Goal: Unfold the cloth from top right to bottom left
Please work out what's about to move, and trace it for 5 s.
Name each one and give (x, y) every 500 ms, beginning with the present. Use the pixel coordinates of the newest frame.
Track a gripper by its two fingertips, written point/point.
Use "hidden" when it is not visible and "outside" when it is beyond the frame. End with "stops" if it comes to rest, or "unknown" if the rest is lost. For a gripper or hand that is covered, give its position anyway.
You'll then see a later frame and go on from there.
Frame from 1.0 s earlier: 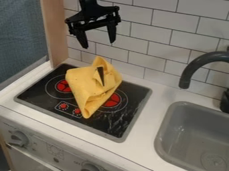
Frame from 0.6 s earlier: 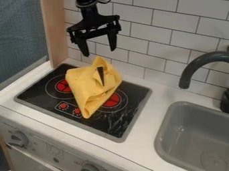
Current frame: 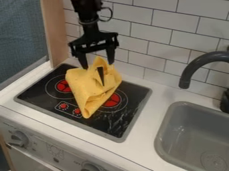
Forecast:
yellow cloth: (93, 84) (93, 85) (93, 85) (93, 84) (90, 82) (83, 86) (77, 91) (71, 93) stops
black robot gripper: (86, 69)/(111, 64) (89, 76)/(110, 73) (96, 76)/(104, 76) (94, 71)/(100, 71) (73, 57)/(80, 57) (45, 66)/(52, 66) (27, 87)/(34, 87) (15, 92)/(26, 91) (8, 90)/(31, 87) (5, 74)/(35, 71) (7, 50)/(38, 45)

